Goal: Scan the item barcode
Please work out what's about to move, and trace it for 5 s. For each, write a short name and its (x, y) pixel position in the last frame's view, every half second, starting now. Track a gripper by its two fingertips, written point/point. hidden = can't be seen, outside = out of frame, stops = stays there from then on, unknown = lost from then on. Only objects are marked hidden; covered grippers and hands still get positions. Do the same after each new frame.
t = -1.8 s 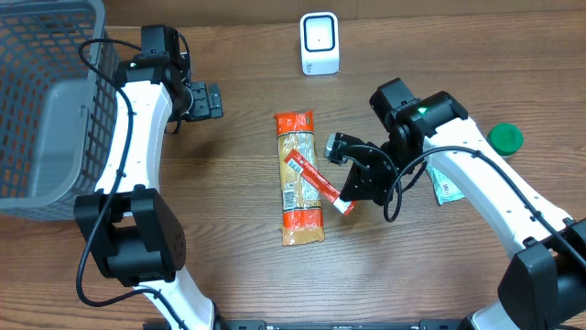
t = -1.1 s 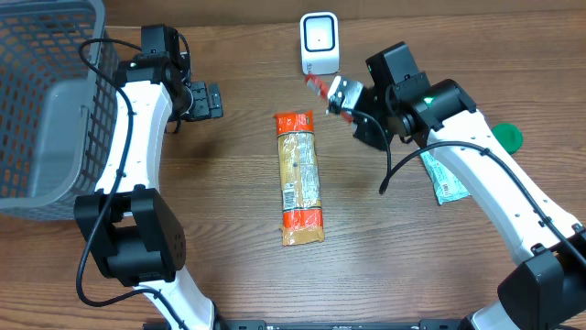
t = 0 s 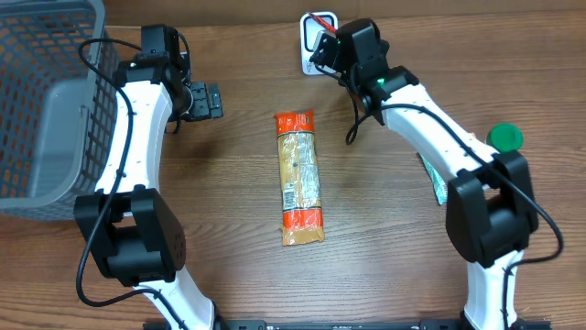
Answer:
red stick sachet: (333, 31) (333, 35) (335, 40) (332, 38) (331, 38) (354, 62) (384, 121) (402, 157) (415, 159) stops
robot's right gripper: (360, 49)/(360, 49) (359, 51)/(359, 51) (362, 50)/(362, 50) (349, 51)/(349, 51) (356, 53)/(356, 53) (370, 84)/(370, 84) (393, 153)/(393, 153) (413, 177)/(413, 176) (432, 178)/(433, 177) (422, 178)/(434, 177) (365, 160)/(382, 161)

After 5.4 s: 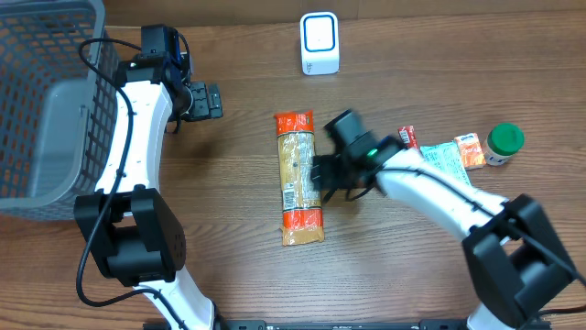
spaghetti pack with orange ends: (299, 178) (299, 178) (299, 178) (299, 178) (303, 179) (320, 182) stops
robot's right gripper: (312, 178)/(346, 176) (275, 188)/(317, 178) (283, 138)/(329, 135) (271, 155)/(312, 148) (288, 157)/(328, 152) (313, 159)/(354, 160) (312, 147)/(354, 156) (318, 167)/(354, 176) (316, 168)/(340, 175) stops

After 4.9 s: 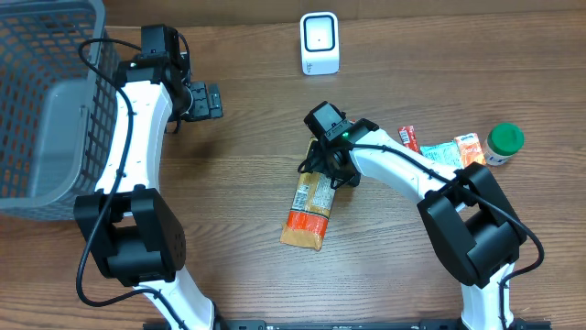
robot's right gripper: (313, 168)/(342, 176) (309, 169)/(337, 176) (319, 172)/(330, 173) (317, 173)/(333, 171) (312, 179)/(342, 172) (313, 183)/(336, 178) (309, 182)/(337, 175) (310, 174)/(344, 166) (318, 175)/(326, 173) (321, 168)/(322, 167) (324, 165)/(325, 164)

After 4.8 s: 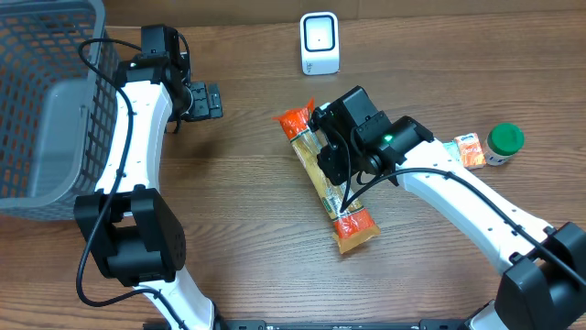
spaghetti pack with orange ends: (327, 176) (327, 186) (328, 193) (327, 193) (327, 192) (326, 192) (326, 192) (326, 189) (325, 182) (323, 174) (324, 149)
robot's right gripper: (323, 164)/(325, 163) (322, 174)/(326, 171) (309, 189)/(341, 166) (317, 203)/(347, 180) (310, 197)/(336, 175) (302, 173)/(333, 149) (307, 183)/(339, 162) (314, 199)/(340, 181) (320, 193)/(331, 185) (320, 180)/(329, 174) (322, 164)/(329, 158)

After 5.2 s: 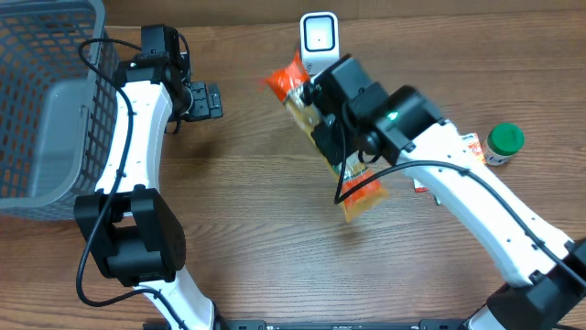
spaghetti pack with orange ends: (325, 138) (344, 84) (315, 47) (292, 13) (295, 2) (297, 6) (293, 14) (300, 24) (319, 47) (346, 97) (374, 147)
robot's right gripper: (323, 139)/(331, 133) (351, 77)/(359, 70) (317, 50)/(321, 43) (292, 12)/(293, 4) outside (299, 3)/outside (294, 14)/(297, 9) (297, 13)/(299, 9) (323, 28)/(327, 23) (381, 113)/(388, 111) (379, 153)/(385, 152)

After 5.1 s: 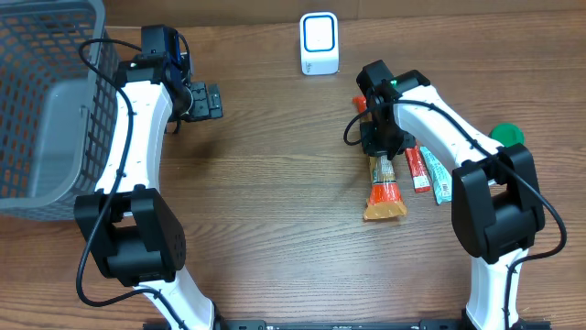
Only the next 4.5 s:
red stick sachet: (415, 159) (418, 159) (429, 159) stops
spaghetti pack with orange ends: (379, 157) (402, 158) (415, 156) (396, 164) stops
robot's right gripper: (379, 153)/(386, 153) (404, 157)/(410, 157) (415, 156)/(422, 155) (395, 163)/(401, 162) (376, 174)/(410, 169) (379, 156)/(421, 153) (379, 156)/(421, 153) (379, 156)/(421, 153) (392, 128)/(441, 122) (450, 125)/(515, 117)

